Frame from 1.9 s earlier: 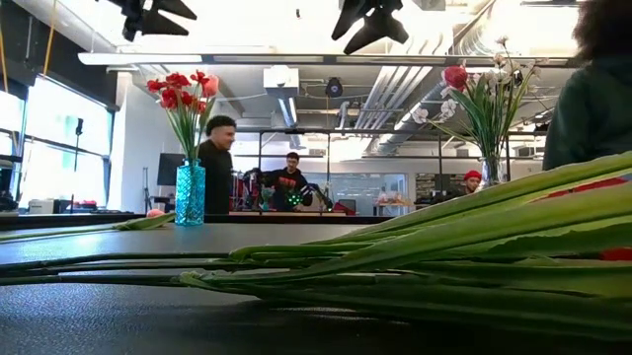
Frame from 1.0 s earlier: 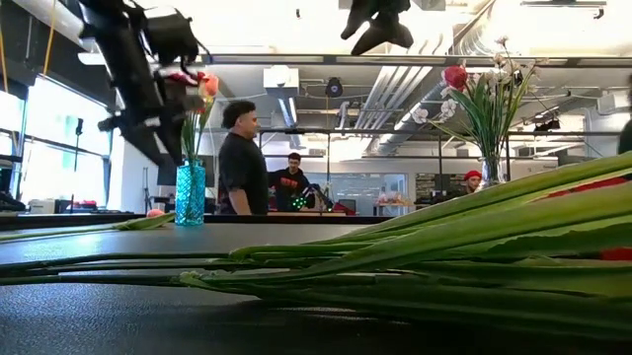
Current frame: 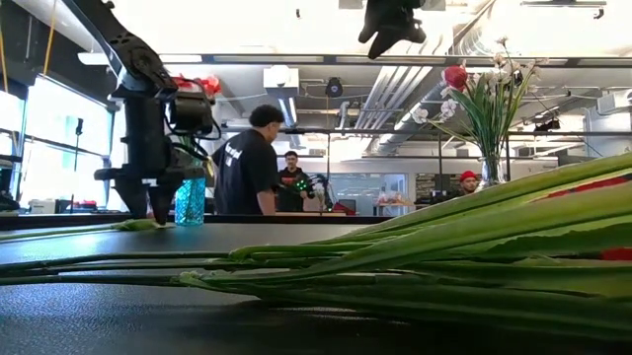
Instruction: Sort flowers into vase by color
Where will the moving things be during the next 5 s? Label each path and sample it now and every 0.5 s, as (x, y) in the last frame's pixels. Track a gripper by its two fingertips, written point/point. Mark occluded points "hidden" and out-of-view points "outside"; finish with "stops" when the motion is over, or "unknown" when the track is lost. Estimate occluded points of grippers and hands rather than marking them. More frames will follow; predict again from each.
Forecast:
pink tulip: (103, 227) (117, 226) (168, 195) (206, 105) (219, 65) (214, 81) (214, 89) (219, 80) (239, 99) stops
left gripper: (140, 221)/(162, 226) (161, 226)/(166, 227) (224, 170)/(231, 166) (232, 71)/(236, 67) (228, 27)/(232, 23) (220, 47)/(225, 42) (219, 56)/(223, 50) (227, 44)/(225, 38) (212, 64)/(216, 56) (213, 63)/(217, 59) (225, 16)/(238, 11)
right gripper: (369, 58)/(359, 41) (378, 61)/(368, 47) (385, 58)/(376, 45) (393, 62)/(383, 51) (396, 64)/(386, 53) (396, 64)/(386, 53) (396, 64)/(386, 53) (396, 64)/(386, 53) (393, 63)/(383, 52) stops

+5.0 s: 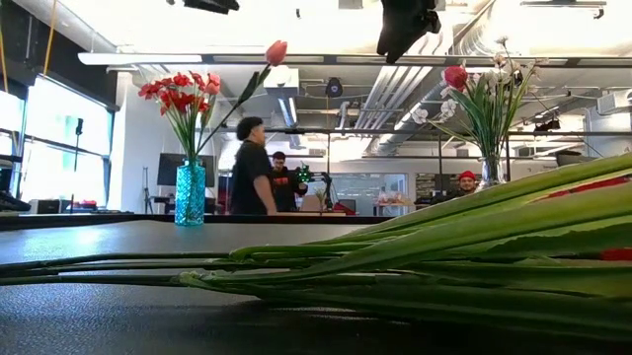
pink tulip: (243, 99) (243, 99) (242, 98) (232, 99) (220, 106) (207, 113) (202, 98) (201, 115) stops
left gripper: (226, 13)/(239, 8) (265, 71)/(272, 68) (262, 82)/(270, 80) (247, 83)/(253, 80) (230, 83)/(238, 82) (214, 84)/(224, 85) (202, 56)/(212, 58) (200, 55)/(220, 58) (227, 24)/(245, 20) (267, 30)/(273, 26) (253, 99)/(264, 95)
right gripper: (389, 64)/(379, 54) (383, 64)/(373, 51) (384, 63)/(375, 51) (386, 64)/(376, 55) (388, 65)/(378, 56) (390, 66)/(379, 56) (382, 64)/(371, 53) (384, 62)/(373, 50) (402, 76)/(392, 66) (448, 119)/(438, 111) (502, 133)/(494, 116)

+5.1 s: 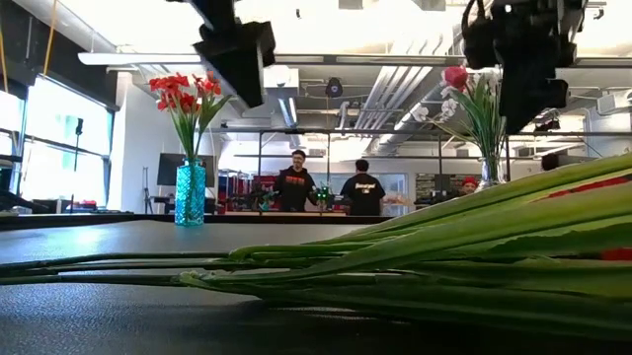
red flower bunch with long green leaves: (460, 257) (460, 257) (464, 259) (480, 238) (464, 127) (366, 75) (269, 22) (248, 18) (247, 18) (253, 20) (255, 20)
left gripper: (251, 108)/(263, 104) (217, 156)/(237, 150) (204, 237)/(246, 258) (306, 275)/(313, 261) (360, 165)/(368, 160) (313, 101)/(318, 97) (266, 37)/(268, 34) (247, 30)/(249, 26) (247, 31)/(249, 27) (251, 35)/(253, 31) (252, 35)/(254, 32)
right gripper: (510, 135)/(502, 116) (498, 119)/(489, 96) (533, 122)/(525, 101) (586, 107)/(578, 79) (554, 72)/(548, 36) (467, 66)/(461, 39) (379, 60)/(373, 41) (367, 45)/(371, 20) outside outside outside

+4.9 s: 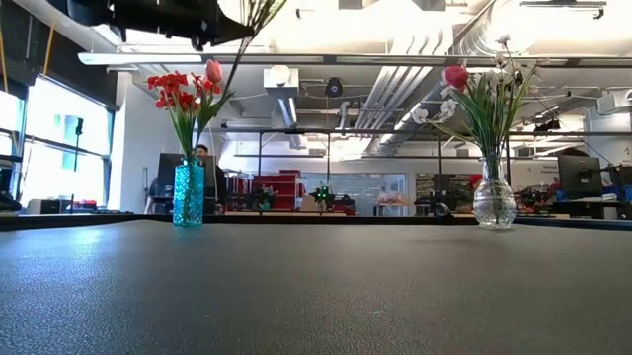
red flower bunch with long green leaves: (256, 20) (247, 25) (225, 42) (218, 51) (215, 52) (215, 54) (221, 62) (223, 69) (230, 75) (238, 78) (243, 78)
left gripper: (253, 35)/(255, 31) (243, 41)/(245, 38) (222, 59)/(224, 56) (214, 69)/(216, 66) (210, 72)/(212, 69) (207, 78)/(209, 74) (209, 87)/(211, 83) (209, 96)/(211, 92) (213, 90)/(205, 86) (218, 82)/(202, 79) (217, 77)/(204, 75)

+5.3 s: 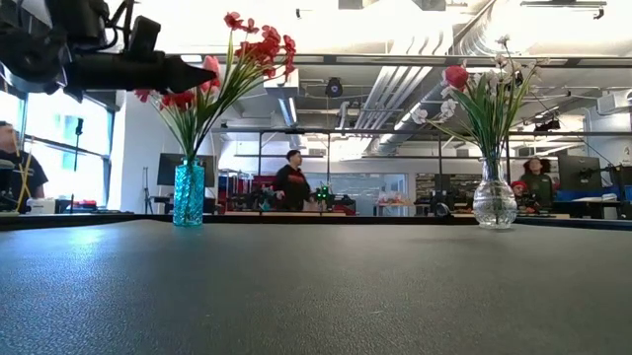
red flower bunch with long green leaves: (243, 78) (243, 78) (243, 78) (242, 78) (236, 80) (226, 87) (216, 94) (211, 94) stops
left gripper: (216, 75)/(203, 73) (223, 88)/(210, 84) (229, 97)/(216, 93) (230, 100)/(221, 96) (223, 103)/(219, 100) (212, 110)/(208, 106) (200, 117)/(197, 113) (196, 116)/(193, 112) (204, 109)/(194, 106) (219, 97)/(198, 95) (219, 83)/(199, 82)

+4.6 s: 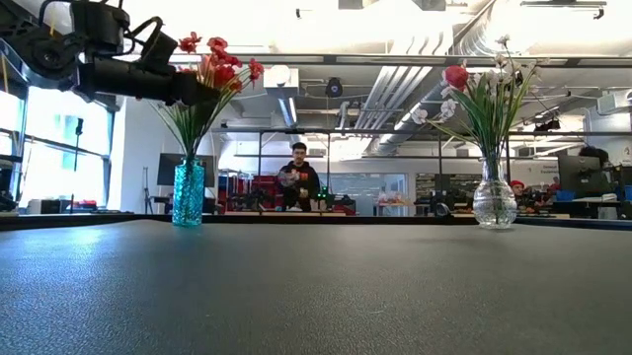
left gripper: (221, 95)/(199, 93) (218, 80)/(199, 79) (218, 74)/(199, 72) (220, 68)/(201, 66) (218, 61)/(202, 58) (199, 58)/(203, 50) (190, 43)/(203, 36) (193, 14)/(201, 12) outside outside outside

